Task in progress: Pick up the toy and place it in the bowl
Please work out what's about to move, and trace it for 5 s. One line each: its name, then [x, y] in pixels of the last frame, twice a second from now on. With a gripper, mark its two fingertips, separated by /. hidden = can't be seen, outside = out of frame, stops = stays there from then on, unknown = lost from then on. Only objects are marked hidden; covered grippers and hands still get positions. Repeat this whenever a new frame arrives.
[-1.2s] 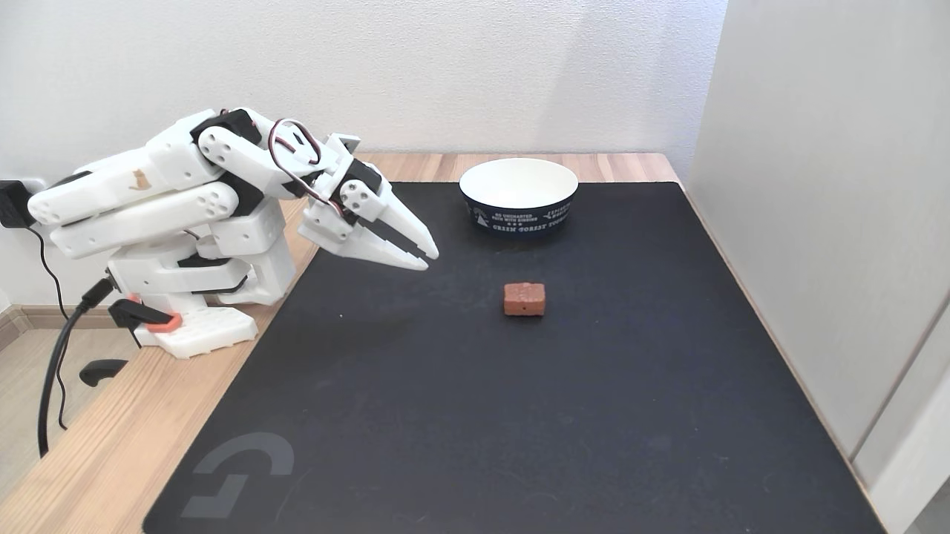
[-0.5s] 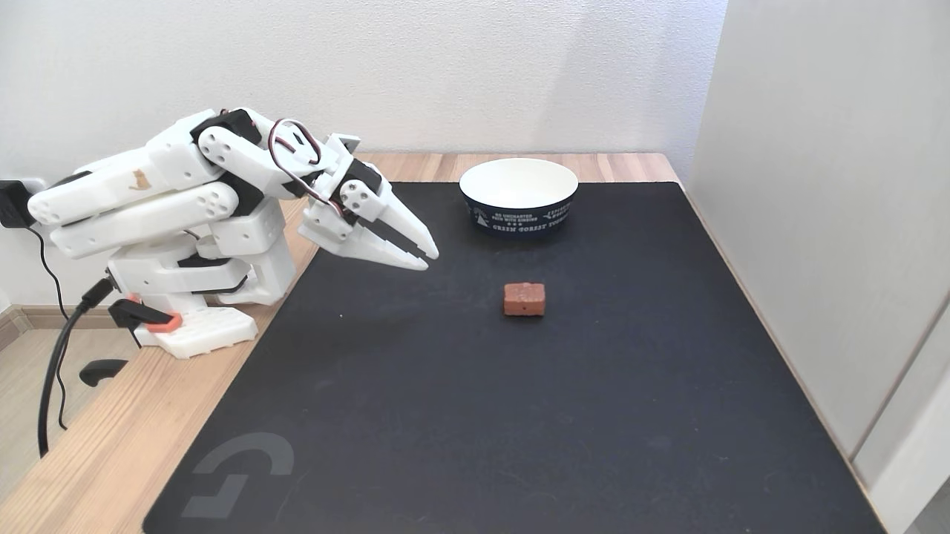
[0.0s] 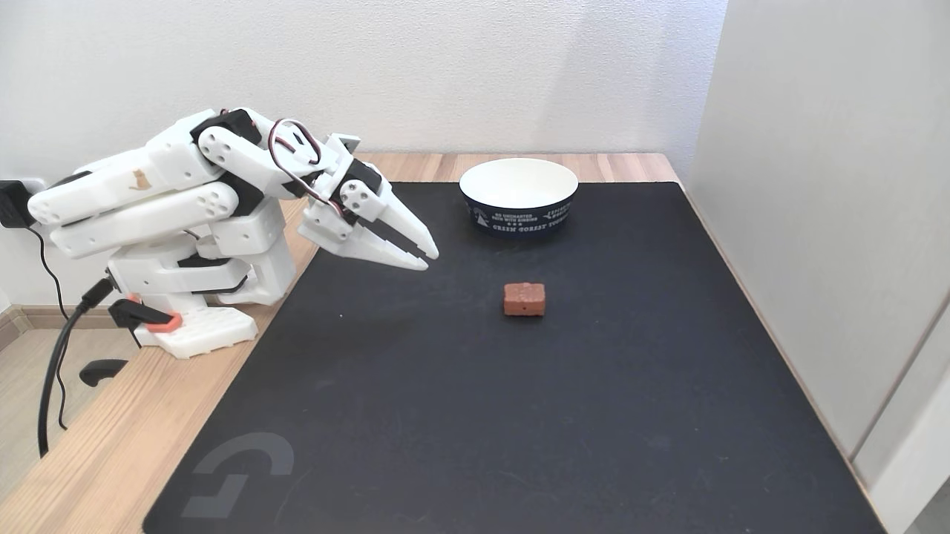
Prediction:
small brown toy block: [524, 300] [524, 300] [524, 300] [524, 300] [524, 300] [524, 300] [524, 300] [524, 300] [524, 300] [523, 213] [521, 126]
gripper: [429, 265]/[430, 265] [432, 267]/[455, 240] [431, 266]/[468, 220] [427, 241]/[472, 200] [458, 254]/[526, 249] [483, 302]/[546, 310] [482, 305]/[542, 312] [483, 312]/[543, 320] [496, 315]/[514, 317] [521, 290]/[531, 289] [536, 125]/[543, 117]

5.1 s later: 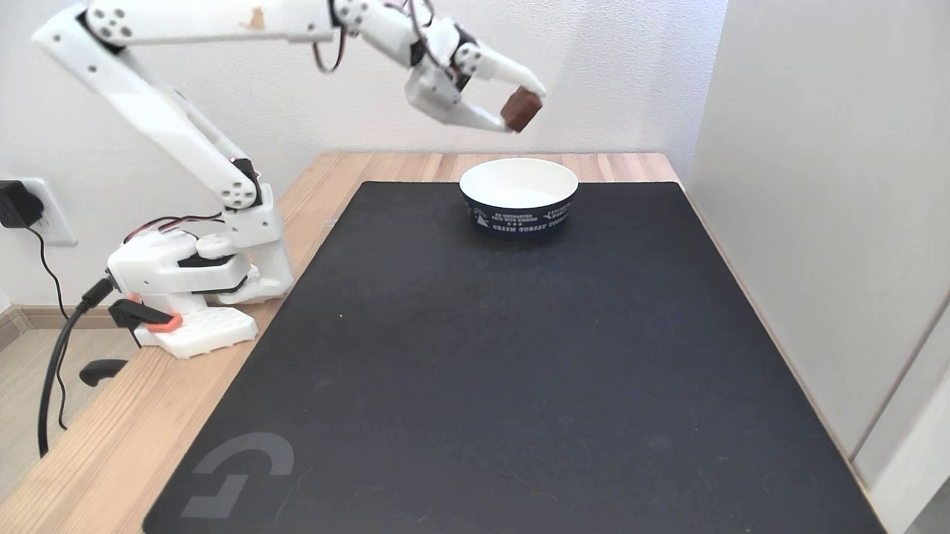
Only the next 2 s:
small brown toy block: [521, 108] [517, 146] [517, 171] [531, 191] [531, 191]
gripper: [518, 124]/[524, 116] [494, 172]/[499, 166] [513, 186]/[519, 179] [516, 159]/[530, 141] [490, 176]/[490, 176]

